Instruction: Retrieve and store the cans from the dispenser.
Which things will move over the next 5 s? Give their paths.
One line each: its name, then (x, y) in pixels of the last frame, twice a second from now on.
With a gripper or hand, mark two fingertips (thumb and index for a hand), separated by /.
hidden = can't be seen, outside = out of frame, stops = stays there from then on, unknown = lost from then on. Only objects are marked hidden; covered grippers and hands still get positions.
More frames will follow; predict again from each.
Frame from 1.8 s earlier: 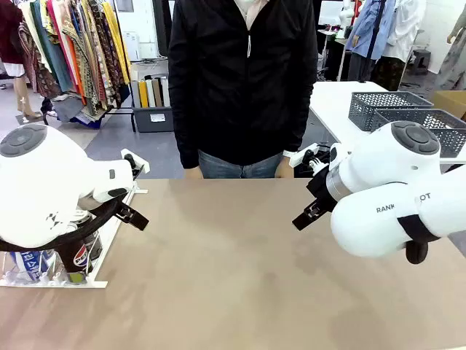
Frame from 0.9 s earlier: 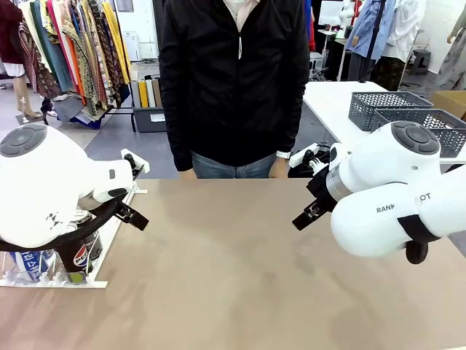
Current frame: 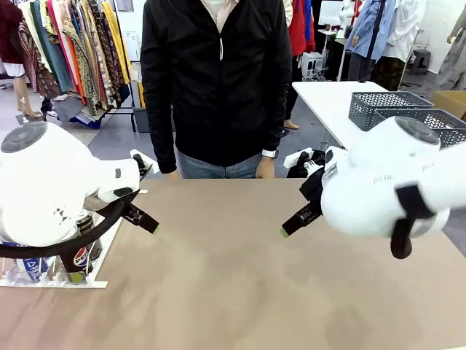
gray perforated plastic basket: (422, 133) (422, 133) (422, 133) (422, 134) (414, 143) (380, 187) (371, 215) (374, 222) stops
hand on the left: (181, 188)/(175, 196) (254, 167)/(252, 175) (326, 145)/(330, 154) (388, 128)/(396, 137) (393, 132)/(403, 141) (340, 150)/(341, 166) (319, 165)/(317, 185) (277, 170)/(273, 182) (202, 183)/(196, 191) (194, 189)/(188, 197) (191, 188)/(185, 196)
hand on the right: (257, 177)/(261, 186) (299, 153)/(301, 162) (341, 129)/(340, 139) (375, 110)/(372, 120) (377, 116)/(376, 124) (366, 143)/(376, 151) (364, 162)/(380, 170) (335, 169)/(345, 178) (297, 176)/(302, 184) (283, 179)/(288, 188) (281, 181)/(285, 189)
robot's left gripper: (156, 230)/(132, 215) (145, 192)/(128, 196) outside outside outside outside outside (10, 203)/outside (17, 224)/outside (28, 239)/outside (36, 237)/outside
robot's right gripper: (308, 220)/(285, 234) (323, 193)/(313, 176) (437, 156)/(459, 120) outside outside stops

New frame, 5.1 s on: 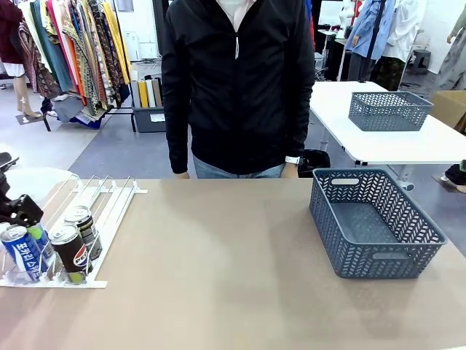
blue Pocari Sweat can: (25, 253) (22, 255) (20, 256) (20, 254) hidden hidden hidden (72, 189) (176, 218) (211, 252) (213, 257)
blue Pocari Sweat can: (32, 236) (32, 236) (32, 236) (32, 236) (17, 253) stops
hand on the left: (190, 187)/(183, 195) (201, 188)/(195, 196) (213, 188)/(206, 196) (221, 186)/(215, 195) (224, 186)/(217, 195) (224, 186)/(218, 195) (224, 185)/(217, 194) (224, 185)/(217, 194) outside outside outside
hand on the right: (281, 181)/(285, 190) (285, 180)/(289, 189) (291, 179)/(295, 188) (299, 179)/(302, 189) (304, 179)/(307, 189) (302, 179)/(306, 189) (300, 179)/(304, 188) (298, 178)/(302, 188) stops
robot's left gripper: (36, 238)/outside (34, 242)/outside (28, 245)/(2, 248) (28, 243)/(2, 247) outside outside outside (75, 160)/(48, 163) (211, 213)/(188, 211) (222, 251)/(201, 244) (224, 255)/(204, 247)

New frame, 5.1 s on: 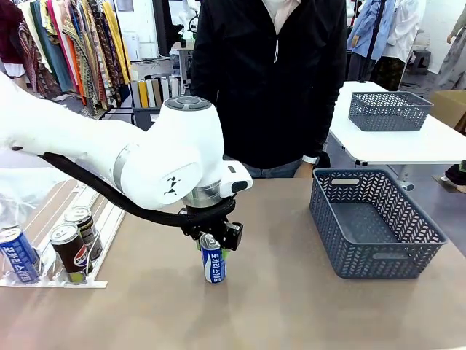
blue Pocari Sweat can: (213, 257) (215, 255) (215, 255) (215, 255) (220, 251) (322, 184) (355, 190) (358, 195) stops
hand on the left: outside outside (243, 170)/(240, 178) (238, 207)/(206, 226) (237, 236)/(215, 254) (332, 171)/(332, 185) (361, 177)/(369, 189) (323, 182)/(328, 192) (274, 181)/(274, 190) (237, 181)/(232, 189) (238, 194)/(232, 202)
hand on the right: (294, 178)/(299, 187) (294, 179)/(299, 189) (295, 179)/(299, 189) (296, 178)/(300, 188) (298, 176)/(303, 184) (302, 176)/(307, 184) (305, 176)/(309, 184) (310, 177)/(314, 185) (317, 178)/(321, 187) (323, 179)/(326, 189) (327, 180)/(331, 190)
robot's left gripper: (225, 255)/(204, 247) (232, 242)/(198, 230) (190, 191)/(151, 189) (33, 144)/(9, 170) outside outside outside outside outside (2, 198)/outside (23, 227)/outside

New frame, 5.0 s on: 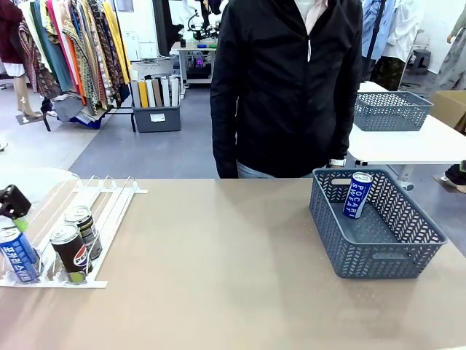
blue Pocari Sweat can: (19, 255) (19, 255) (19, 255) (19, 256) (16, 253) (10, 235) hidden hidden hidden (191, 197) (203, 214)
hand on the left: (238, 194)/(232, 202) (235, 187)/(229, 195) (207, 190)/(201, 198) (201, 190)/(195, 198) (206, 189)/(199, 197) (209, 188)/(203, 196) (212, 188)/(205, 196) (212, 188)/(206, 196) (212, 188)/(206, 196) (212, 188)/(205, 196) outside
hand on the right: (327, 180)/(331, 190) (317, 181)/(320, 190) (295, 182)/(300, 191) (283, 182)/(288, 191) (287, 180)/(291, 189) (291, 180)/(295, 189) (294, 180)/(298, 189) (296, 180)/(300, 190) stops
robot's left gripper: (23, 227)/outside (32, 237)/outside (34, 249)/outside (33, 250)/outside (27, 253)/(1, 255) (26, 246)/outside outside outside (61, 170)/(35, 176) (212, 197)/(191, 198) (236, 241)/(216, 233)

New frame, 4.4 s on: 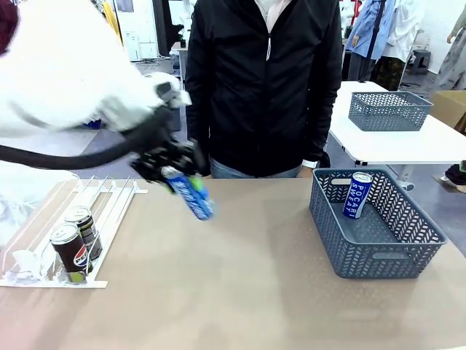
blue Pocari Sweat can: (189, 194) (200, 210) (212, 227) (221, 240) (220, 241) (220, 241) (220, 241) (255, 209) (308, 186) (337, 194) (336, 198)
hand on the left: (212, 188)/(205, 196) outside outside outside outside outside (233, 175)/(226, 187) (266, 175)/(260, 190) (318, 168)/(320, 181) (350, 177)/(356, 188) (296, 159)/(296, 168)
hand on the right: (298, 181)/(302, 190) (298, 181)/(302, 190) (298, 182)/(303, 191) (299, 182)/(303, 191) (299, 183)/(303, 191) (299, 183)/(303, 192) (297, 181)/(301, 190) (298, 177)/(304, 182) (301, 173)/(307, 177) outside (325, 177)/(329, 187)
robot's left gripper: (194, 185)/(172, 189) (238, 236)/(217, 230) (231, 241)/(212, 232) (231, 242)/(211, 234) (237, 238)/(209, 227) (236, 199)/(200, 191) (130, 139)/(98, 152) (7, 149)/outside outside outside outside

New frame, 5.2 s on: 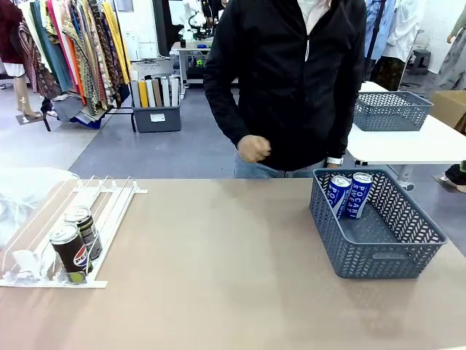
gray perforated plastic basket: (374, 222) (374, 222) (374, 222) (374, 222) (372, 219) (381, 189) (396, 143) (421, 133) stops
blue Pocari Sweat can: (358, 195) (358, 195) (358, 195) (358, 195) (354, 192) (359, 169) (374, 136) (403, 128) (408, 128) stops
blue Pocari Sweat can: (336, 198) (336, 198) (336, 198) (336, 198) (333, 195) (343, 170) (363, 132) (391, 124) (395, 124) stops
black and lime Pepsi can: (71, 253) (71, 253) (71, 253) (71, 253) (71, 253) (70, 254) (70, 254) (68, 251) (34, 211) (28, 205) (36, 203)
black soda can: (84, 233) (84, 233) (84, 233) (84, 233) (84, 233) (84, 233) (84, 233) (84, 233) (69, 256) stops
hand on the left: (269, 148)/(267, 155) (279, 154)/(276, 160) (288, 160)/(284, 166) (322, 168)/(311, 195) (317, 174)/(317, 204) (340, 159)/(341, 181) (383, 135)/(381, 145) (417, 131)/(416, 138) (376, 133)/(371, 144) (206, 187)/(199, 195) (216, 179)/(209, 188)
hand on the right: (325, 177)/(329, 187) (335, 171)/(339, 179) (344, 166)/(350, 171) (389, 155)/(401, 177) (371, 173)/(380, 172) (363, 149)/(370, 148) (355, 118)/(360, 115) (374, 114)/(378, 111) (376, 106)/(374, 122) (285, 174)/(292, 179) (285, 176)/(291, 181)
robot's left gripper: outside (48, 208)/(5, 223) (78, 218)/(33, 217) (81, 222)/(38, 221) (83, 241)/(43, 241) (88, 245)/(49, 245) (84, 247)/(56, 247) (82, 245)/(56, 245) (48, 205)/(18, 205) (32, 191)/outside (46, 191)/(16, 194)

